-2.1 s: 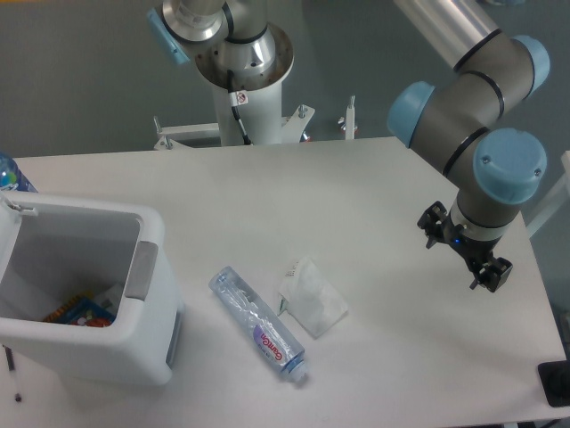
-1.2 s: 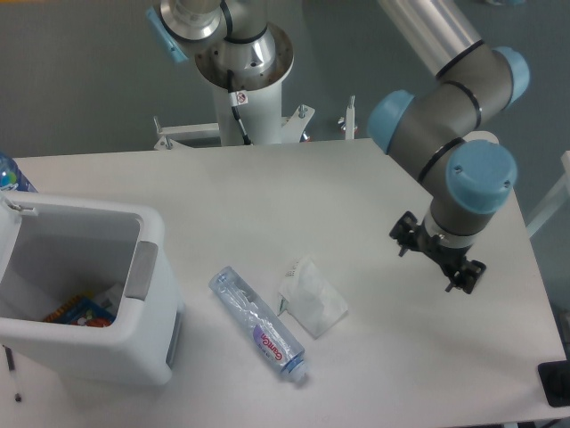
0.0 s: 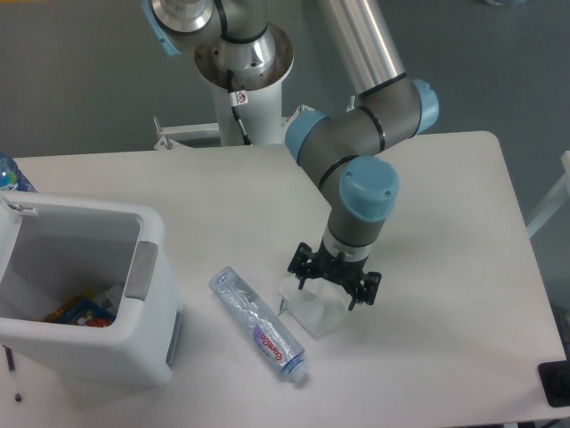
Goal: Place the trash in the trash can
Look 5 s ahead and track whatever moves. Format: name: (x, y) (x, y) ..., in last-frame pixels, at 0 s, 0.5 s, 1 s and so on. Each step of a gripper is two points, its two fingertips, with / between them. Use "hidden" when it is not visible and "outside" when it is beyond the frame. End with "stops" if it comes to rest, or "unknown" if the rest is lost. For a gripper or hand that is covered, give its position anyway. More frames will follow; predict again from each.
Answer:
white plastic wrapper: (313, 298) (313, 299) (318, 303) (337, 309) (359, 311) (363, 326) (351, 330) (308, 311) (221, 289) (138, 272) (78, 270)
gripper: (347, 305)/(301, 285) (330, 314)/(298, 303) (318, 305)/(309, 301) (325, 299)/(324, 298) (346, 305)/(344, 304) (351, 321)/(349, 320) (335, 320)/(333, 319) (300, 301)/(298, 300) (214, 283)/(211, 282) (108, 248)/(105, 247) (42, 245)/(26, 237)

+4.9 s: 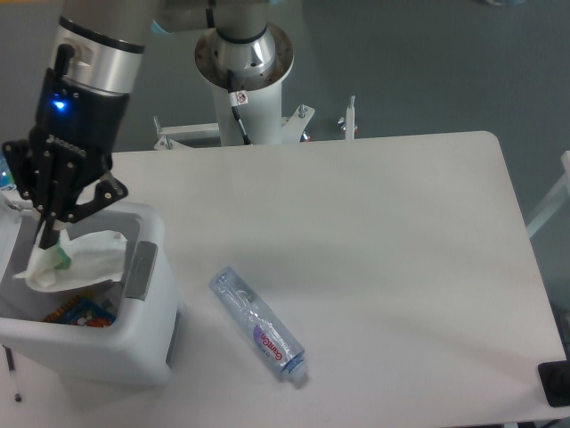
white plastic wrapper: (76, 261) (86, 302) (94, 311) stops
gripper: (48, 246)/(38, 241) (71, 250)/(1, 214) (172, 276)/(96, 249) (321, 295)/(253, 285) (342, 322)/(285, 324) (332, 334)/(281, 344) (331, 347)/(282, 365) (324, 347)/(276, 366) (313, 346)/(266, 365) (306, 340)/(263, 360) (303, 345)/(274, 362)

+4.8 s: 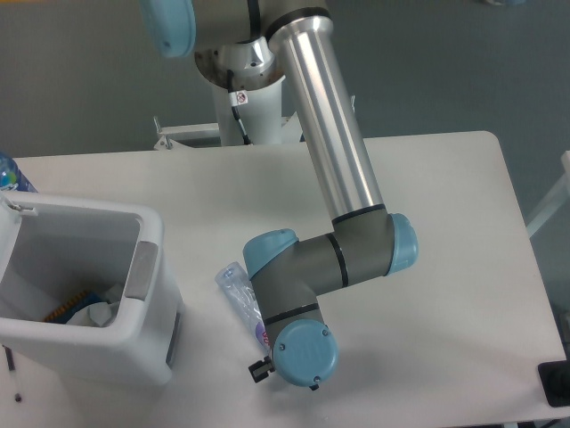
clear plastic water bottle: (259, 321) (258, 322) (264, 331) (271, 342) (278, 354) (277, 360) (251, 346) (200, 321) (119, 300) (62, 286) (61, 281)
gripper: (301, 345)/(271, 362) (301, 346)/(274, 361) (303, 351)/(276, 366) (311, 357)/(282, 372) (326, 382)/(294, 397) (336, 390)/(299, 402) (302, 368)/(257, 373) (269, 326)/(214, 324) (169, 311)/(109, 300) (74, 307)/(21, 289) (75, 307)/(28, 287)

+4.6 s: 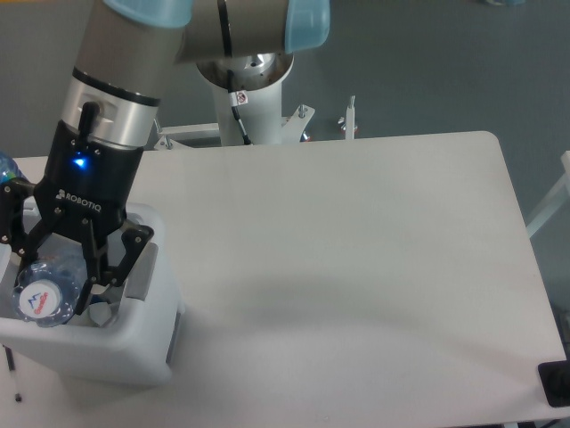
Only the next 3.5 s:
white plastic wrapper: (94, 311) (88, 312) (82, 312) stops
clear plastic water bottle: (52, 284) (64, 280) (76, 277) (85, 275) stops
gripper: (74, 306)/(23, 287) (80, 308)/(31, 287) (113, 301)/(37, 272) (233, 304)/(154, 287) (345, 310)/(271, 297) (413, 312)/(352, 299) (444, 295)/(389, 271) (457, 287)/(410, 257)

